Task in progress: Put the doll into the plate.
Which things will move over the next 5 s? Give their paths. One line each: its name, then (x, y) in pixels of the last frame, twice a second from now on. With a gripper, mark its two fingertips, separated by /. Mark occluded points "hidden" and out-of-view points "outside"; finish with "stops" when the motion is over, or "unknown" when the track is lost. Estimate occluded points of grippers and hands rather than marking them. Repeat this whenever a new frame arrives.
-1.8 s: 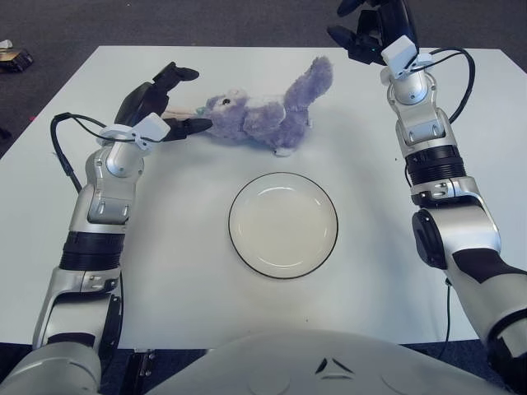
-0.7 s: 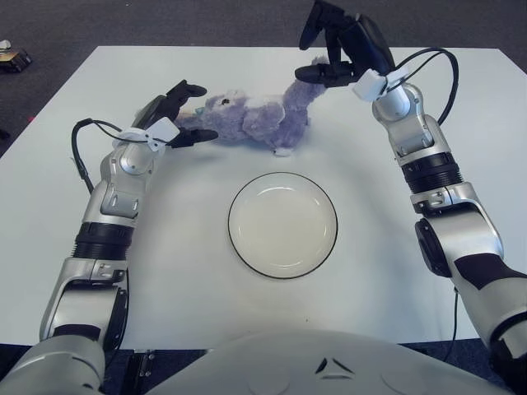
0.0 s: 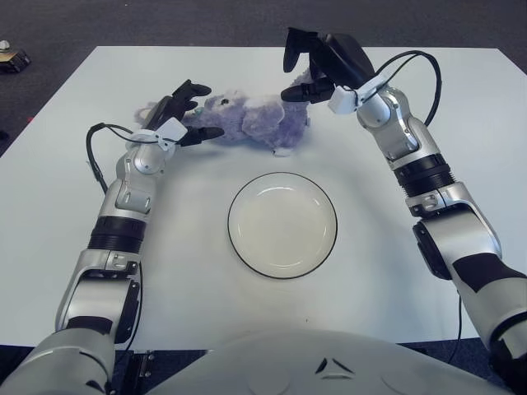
purple plush rabbit doll: (250, 115) (250, 115) (251, 116) (254, 116) (259, 116) (262, 117) (264, 118) (263, 115) (261, 110) (262, 107) (263, 103)
left gripper: (223, 132)/(211, 91) (225, 127)/(215, 100) (229, 125)/(220, 103) (237, 123)/(228, 103) (250, 118)/(240, 98) (261, 113)/(250, 94) (267, 111)/(257, 91) (270, 110)/(261, 88) (273, 108)/(266, 85) (275, 107)/(268, 83) (277, 107)/(270, 82)
right gripper: (281, 95)/(287, 71) (276, 106)/(276, 80) (276, 109)/(267, 73) (276, 109)/(262, 70) (278, 112)/(263, 72) (288, 118)/(273, 80) (294, 126)/(280, 89) (298, 133)/(286, 93) (303, 139)/(293, 94) (306, 138)/(297, 93) (309, 135)/(301, 92)

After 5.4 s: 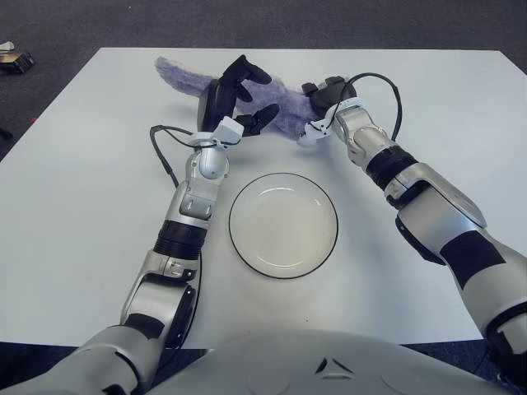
purple plush rabbit doll: (264, 100) (266, 100) (270, 104) (275, 113) (280, 120) (288, 111) (293, 103) (295, 91) (294, 85) (295, 87) (293, 101)
left gripper: (278, 106)/(271, 81) (277, 106)/(269, 81) (273, 105)/(265, 80) (265, 103)/(256, 79) (250, 104)/(241, 81) (217, 101)/(205, 79) (170, 92)/(152, 67) (114, 83)/(92, 64) (88, 84)/(66, 73) (100, 90)/(82, 82) (121, 87)/(105, 78)
right gripper: (311, 132)/(304, 91) (311, 132)/(308, 92) (314, 133)/(311, 93) (323, 136)/(313, 94) (331, 135)/(317, 91) (336, 126)/(322, 81) (346, 118)/(334, 72) (355, 108)/(340, 60) (360, 102)/(344, 52) (365, 105)/(346, 52) (366, 114)/(343, 62)

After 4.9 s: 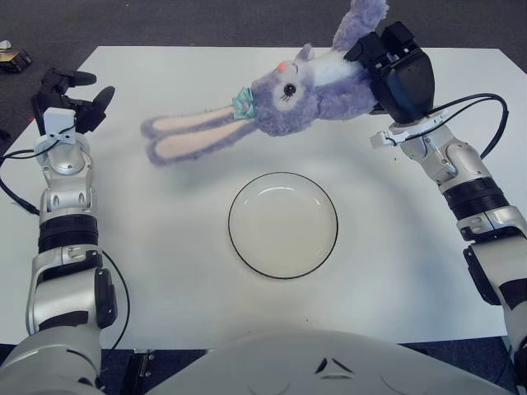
purple plush rabbit doll: (295, 94) (286, 131) (283, 160) (281, 182) (280, 201) (283, 221) (285, 228) (287, 234) (288, 241) (287, 239) (285, 236)
left gripper: (113, 87)/(96, 79) (146, 88)/(132, 76) (156, 86)/(144, 73) (166, 89)/(155, 77) (174, 91)/(164, 79) (181, 91)/(172, 78) (184, 91)/(175, 78) (188, 91)/(178, 77) (191, 91)/(181, 76) (194, 91)/(184, 76) (198, 91)/(188, 76)
right gripper: (366, 111)/(345, 58) (364, 127)/(334, 82) (362, 146)/(328, 107) (358, 162)/(327, 128) (358, 177)/(329, 145) (365, 192)/(333, 160) (369, 195)/(335, 165) (372, 196)/(335, 169) (375, 198)/(335, 174) (375, 211)/(327, 163) (376, 223)/(319, 153)

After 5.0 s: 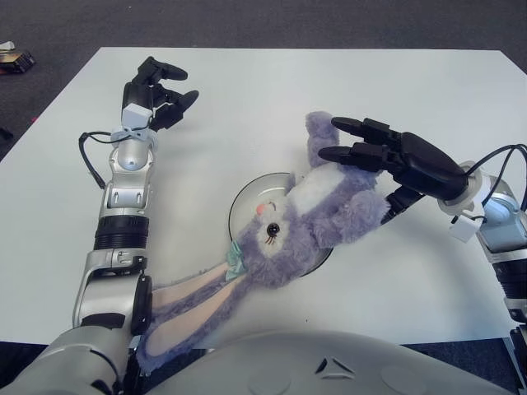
left gripper: (198, 91)/(188, 76) (200, 92)/(190, 76) (202, 93)/(192, 78) (205, 97)/(195, 82) (210, 100)/(200, 84) (215, 102)/(205, 86) (218, 103)/(209, 87) (219, 103)/(210, 87) (220, 105)/(211, 89) (218, 107)/(208, 91) (221, 114)/(212, 96)
right gripper: (376, 223)/(319, 153) (377, 224)/(319, 152) (377, 218)/(323, 143) (372, 199)/(335, 115) (375, 161)/(360, 63) (386, 140)/(382, 31) (386, 128)/(392, 14) (390, 107)/(407, 18) (408, 79)/(430, 16) (410, 85)/(415, 49) (402, 103)/(400, 90)

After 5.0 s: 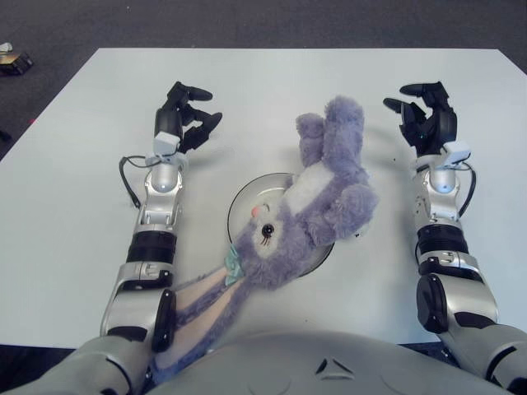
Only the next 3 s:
left gripper: (221, 114)/(212, 96) (226, 118)/(220, 103) (224, 119)/(221, 105) (218, 118)/(217, 105) (212, 117)/(212, 105) stops
right gripper: (402, 103)/(400, 90) (397, 110)/(398, 103) (389, 114)/(391, 108) (384, 118)/(385, 113) (375, 123)/(375, 119) (366, 127)/(364, 123) (365, 127)/(363, 123)

